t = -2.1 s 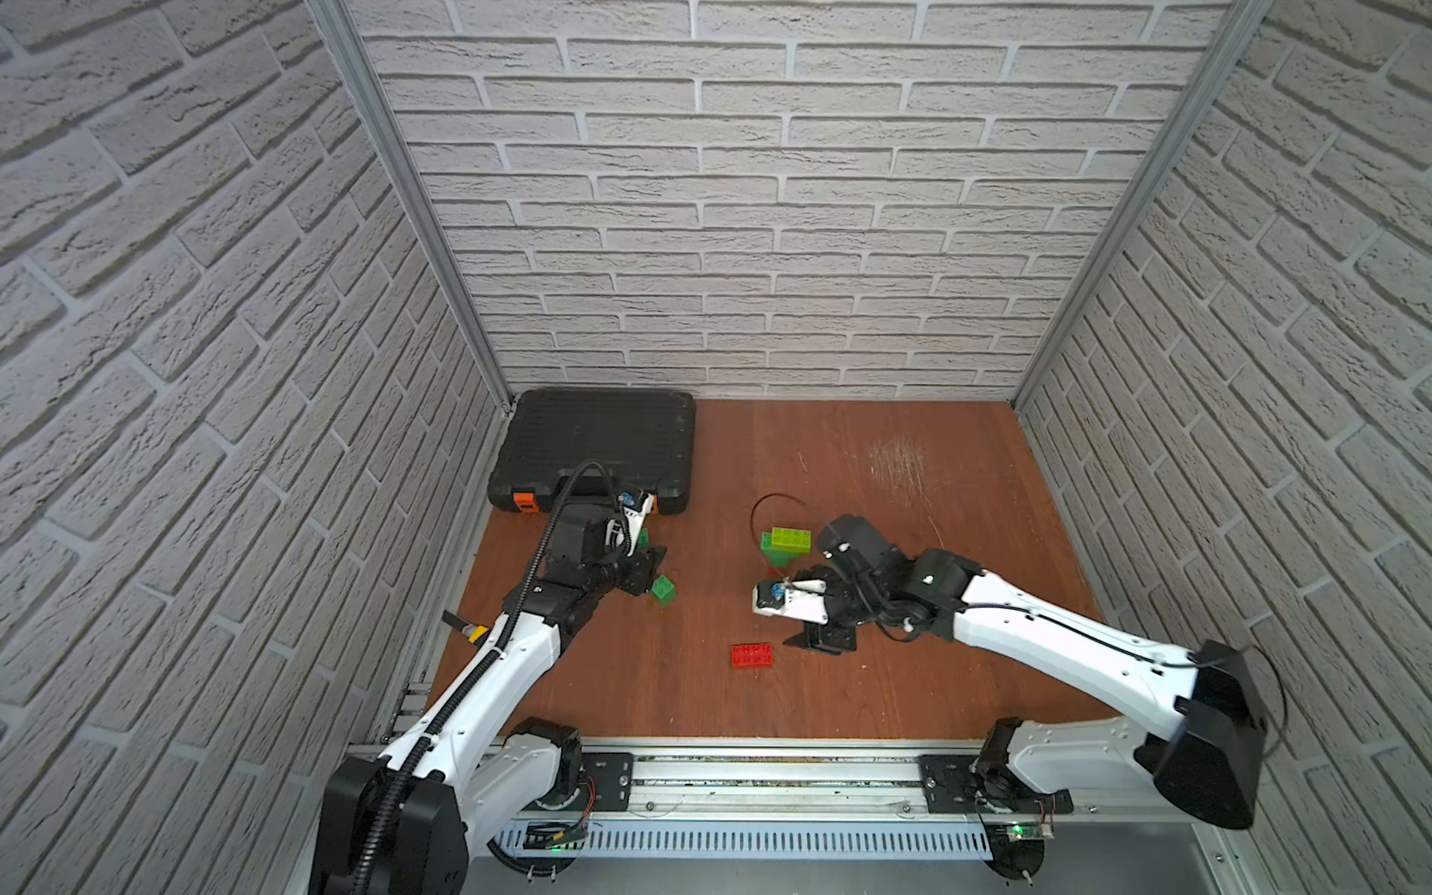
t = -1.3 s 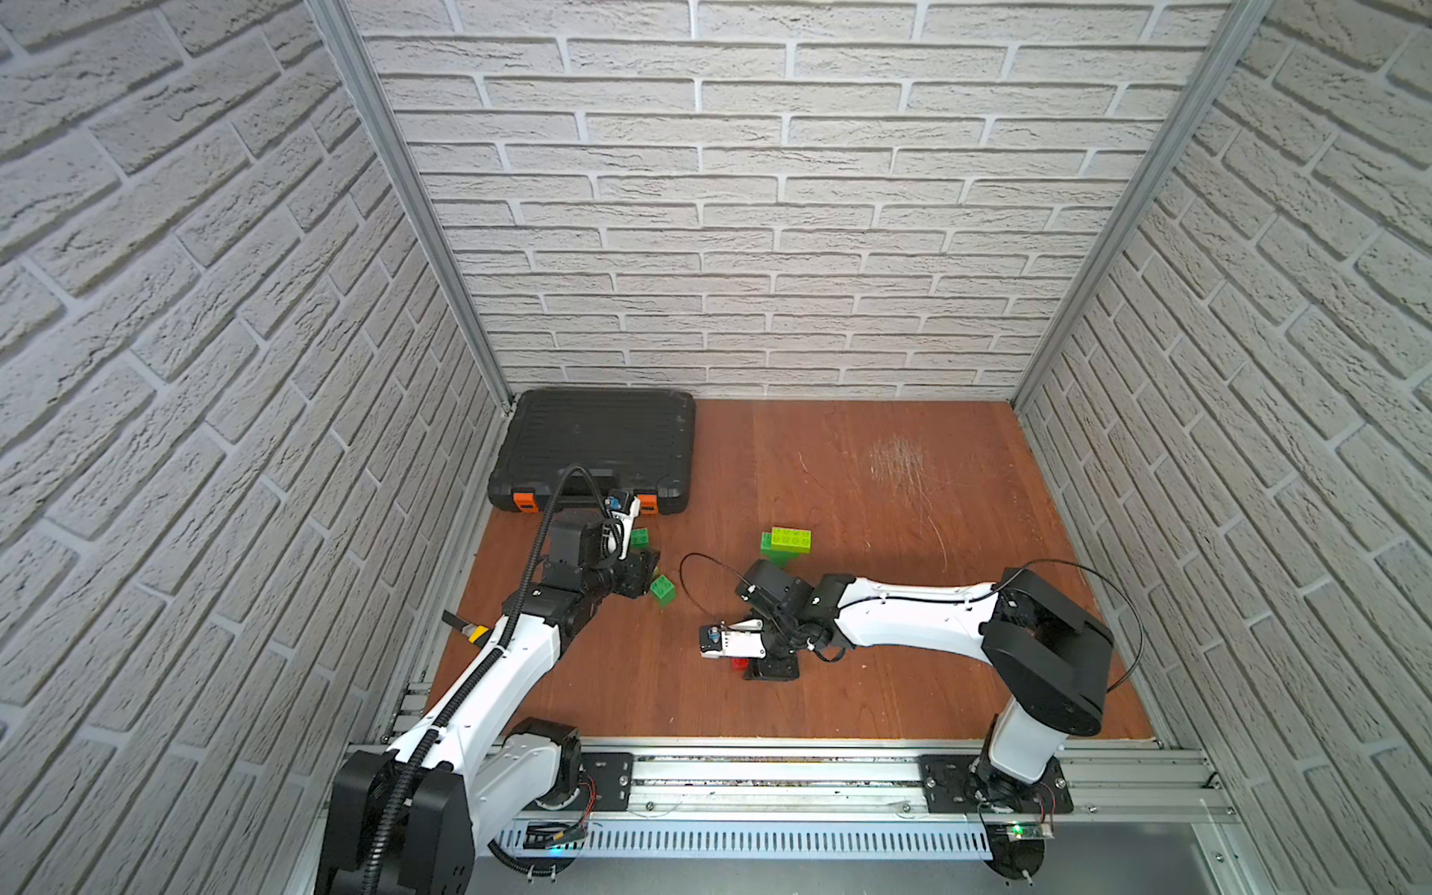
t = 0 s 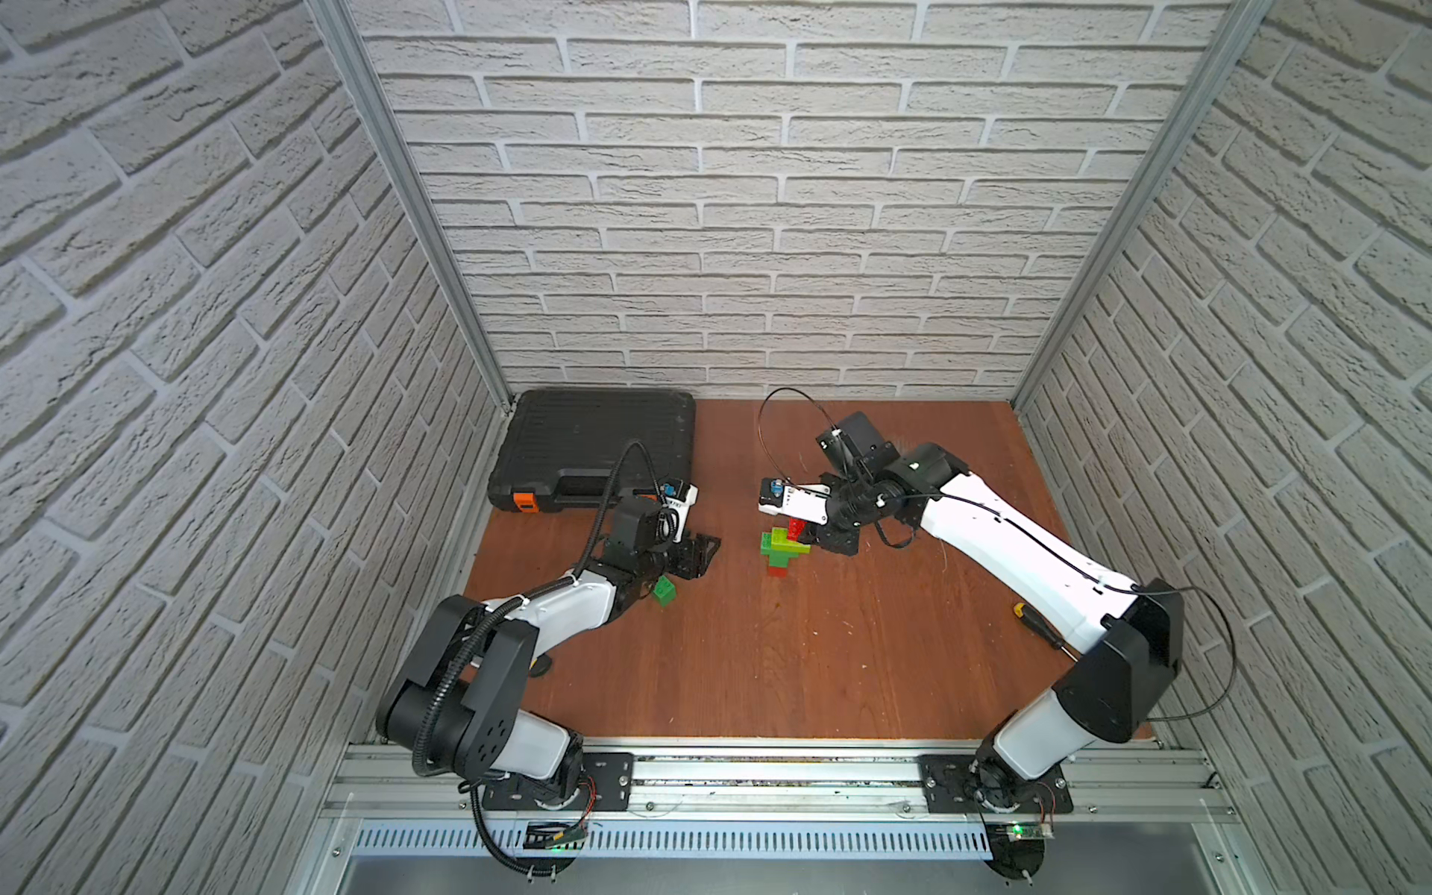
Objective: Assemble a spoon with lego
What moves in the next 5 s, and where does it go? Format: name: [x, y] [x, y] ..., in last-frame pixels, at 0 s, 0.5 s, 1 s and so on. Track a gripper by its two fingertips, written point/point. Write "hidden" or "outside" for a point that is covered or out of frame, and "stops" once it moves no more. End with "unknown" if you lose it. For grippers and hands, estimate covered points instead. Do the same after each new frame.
robot's left gripper: [692, 534]/[719, 543] [715, 530]/[741, 538] [724, 528]/[749, 537] [725, 529]/[750, 538] [730, 529]/[754, 538] [734, 528]/[758, 538] [735, 529]/[759, 538] [735, 529]/[759, 538] [734, 529]/[759, 538] [728, 525]/[753, 534] [720, 526]/[745, 536]

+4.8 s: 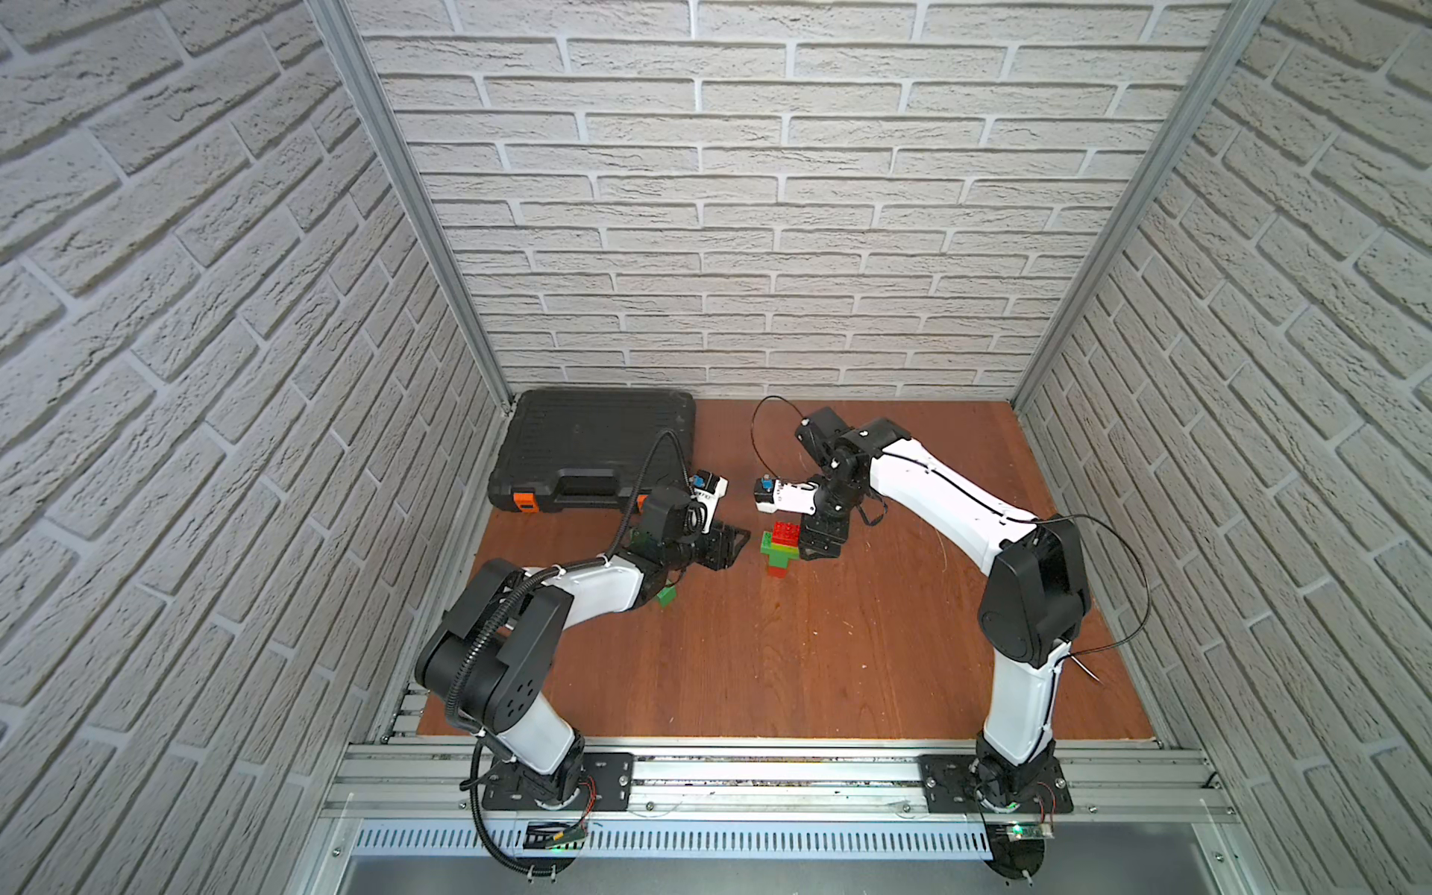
small green lego brick: [662, 588] [662, 588] [662, 588] [662, 588] [662, 588] hidden hidden hidden hidden [743, 517] [756, 526]
robot's left gripper: [723, 526]/[748, 535] [717, 526]/[742, 536] [713, 527]/[740, 537] [696, 535]/[725, 548] [657, 567]/[694, 574] [669, 587]/[705, 593] [666, 593]/[693, 597] [667, 601]/[686, 605] [704, 535]/[718, 544] [739, 515]/[743, 531] [752, 522]/[754, 538]
robot's right gripper: [805, 557]/[812, 516] [812, 553]/[820, 513] [815, 548]/[826, 509] [824, 560]/[836, 519] [833, 559]/[849, 514] [835, 553]/[852, 509] [835, 551]/[852, 507] [834, 551]/[852, 509] [835, 498]/[880, 489] [806, 524]/[830, 547] [799, 522]/[814, 546]

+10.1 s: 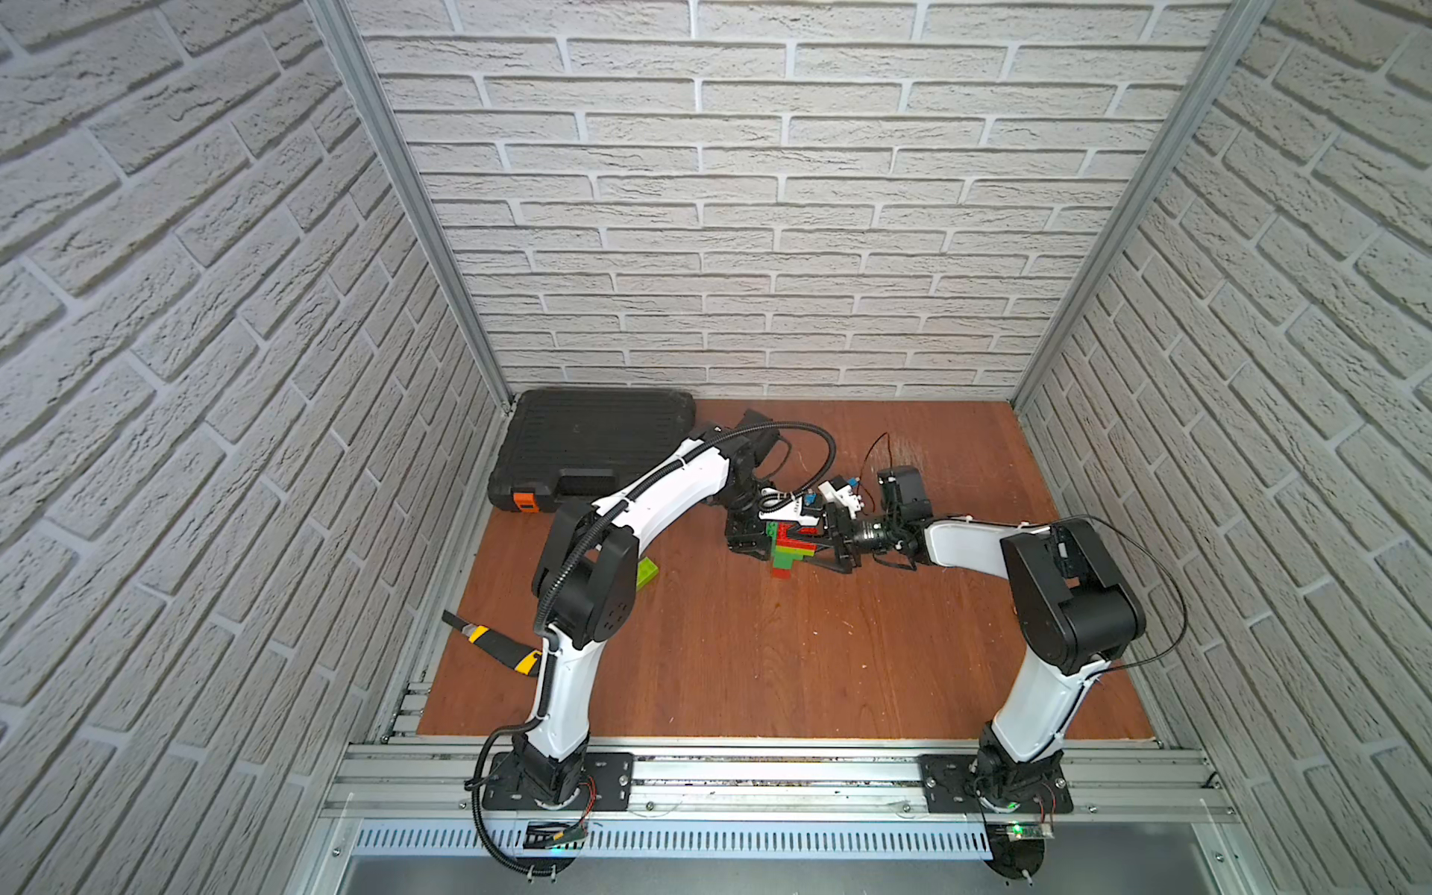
lime lego brick: [640, 575] [640, 575] [640, 575] [640, 575] [640, 575] [640, 575] hidden [734, 613] hidden [745, 642] [745, 642]
robot's left gripper: [771, 522]/[768, 558] [768, 511]/[766, 555] [757, 503]/[758, 551] [692, 516]/[707, 562] [621, 550]/[653, 577] [633, 569]/[645, 578] [638, 578]/[650, 589] [699, 588]/[704, 607] [743, 628]/[746, 657] [696, 546]/[718, 580] [623, 532]/[658, 551]
robot's right gripper: [787, 536]/[800, 558] [787, 534]/[801, 557] [788, 532]/[802, 555] [798, 536]/[815, 558] [826, 512]/[844, 532] [831, 515]/[850, 536] [842, 511]/[861, 530] [868, 507]/[896, 501] [876, 522]/[911, 504] [838, 569]/[867, 524] [751, 676]/[753, 626]

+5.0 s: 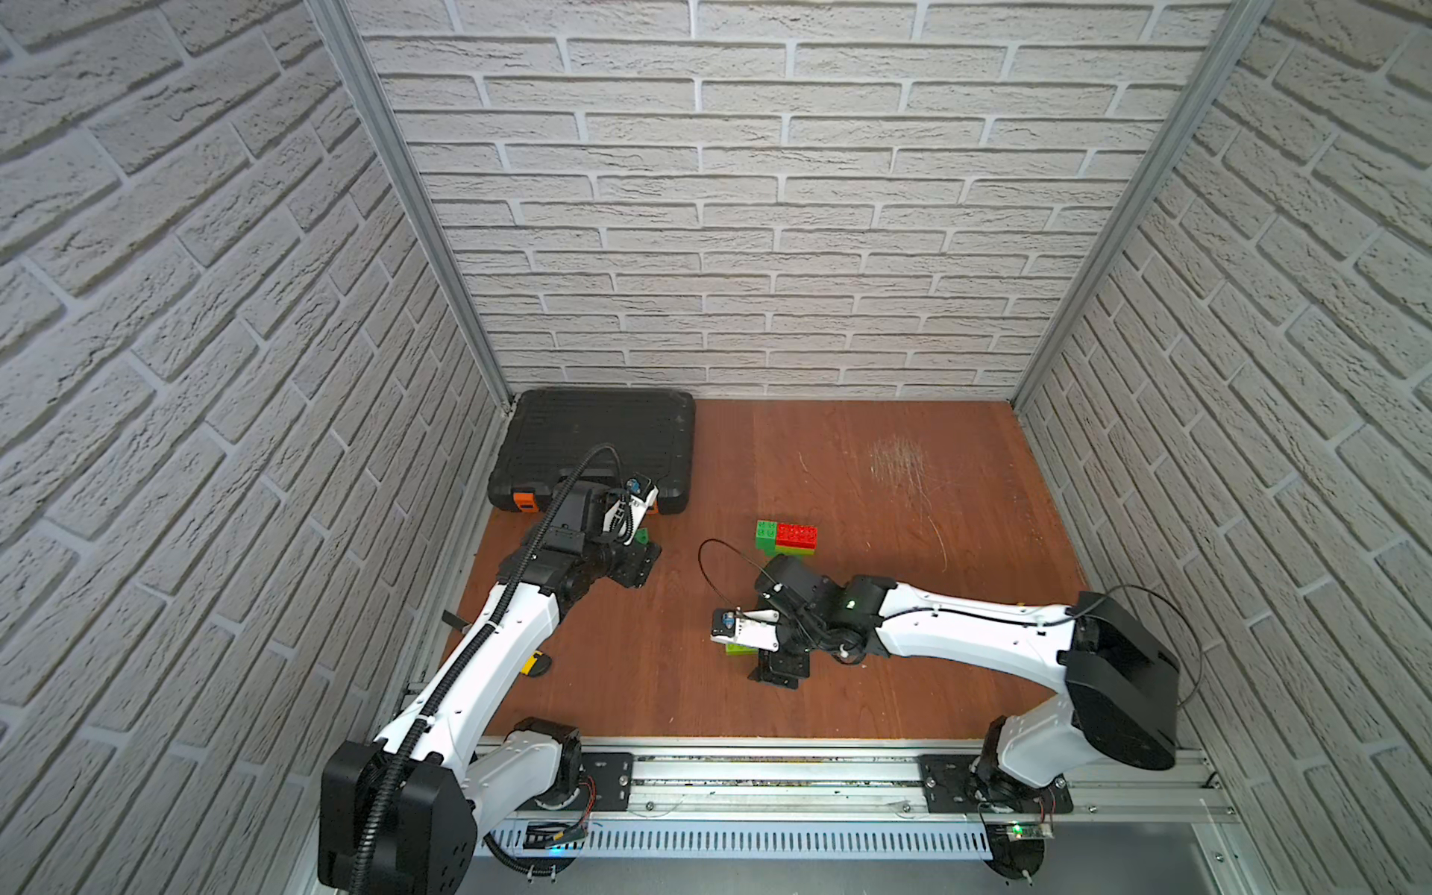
lime lego brick: [745, 642] [743, 644] [743, 644] [755, 618] [796, 520] [790, 524] stops
robot's left gripper: [623, 532]/[658, 551] [622, 544]/[657, 562] [625, 546]/[658, 562] [633, 546]/[666, 560] [688, 533]/[717, 543] [711, 520]/[738, 528] [723, 518]/[749, 526] stops
robot's right gripper: [751, 676]/[753, 626] [734, 660]/[734, 624] [741, 655]/[742, 632] [750, 644]/[751, 625] [801, 525]/[804, 505] [792, 533]/[793, 515] stops

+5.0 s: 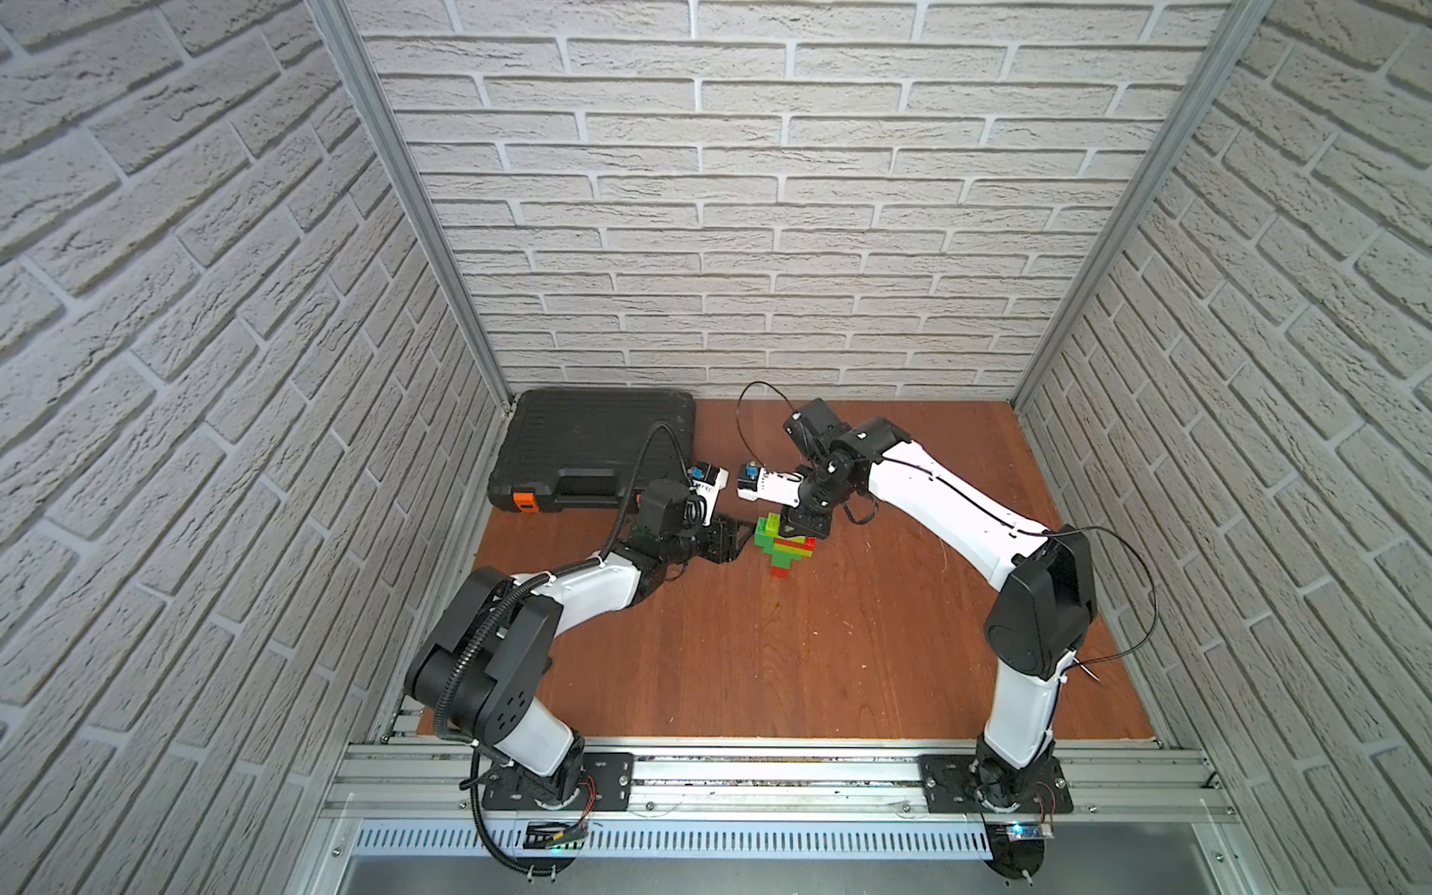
robot's left gripper: [730, 520]/[756, 529] [730, 522]/[756, 531] [710, 518]/[741, 529] [628, 524]/[666, 530] [613, 543]/[649, 543] [626, 536]/[649, 536] [659, 546]/[676, 549] [674, 596]/[702, 601] [603, 543]/[636, 531] [582, 566]/[610, 548] [583, 563]/[611, 546]
robot's right gripper: [784, 536]/[787, 520] [787, 559]/[794, 532] [785, 563]/[797, 520] [785, 536]/[801, 487] [786, 532]/[802, 483] [793, 525]/[812, 474] [810, 530]/[830, 478] [813, 556]/[833, 504] [745, 582]/[762, 525] [689, 629]/[704, 590] [681, 616]/[691, 588]

